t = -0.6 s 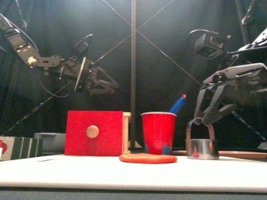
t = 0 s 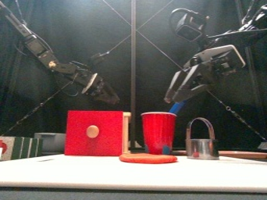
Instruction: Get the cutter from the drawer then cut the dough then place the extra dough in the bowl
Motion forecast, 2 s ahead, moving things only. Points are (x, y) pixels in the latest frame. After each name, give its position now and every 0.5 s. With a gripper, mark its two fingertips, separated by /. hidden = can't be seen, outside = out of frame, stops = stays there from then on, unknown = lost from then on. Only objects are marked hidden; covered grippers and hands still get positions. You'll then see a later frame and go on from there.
robot's left gripper: (112, 97)/(117, 96) (104, 113)/(108, 114) (103, 120)/(106, 121) (105, 124)/(107, 126) (106, 124)/(108, 126)
robot's right gripper: (183, 91)/(169, 93) (154, 94)/(141, 96) (114, 115)/(106, 114) (95, 122)/(92, 119) (93, 124)/(92, 120)

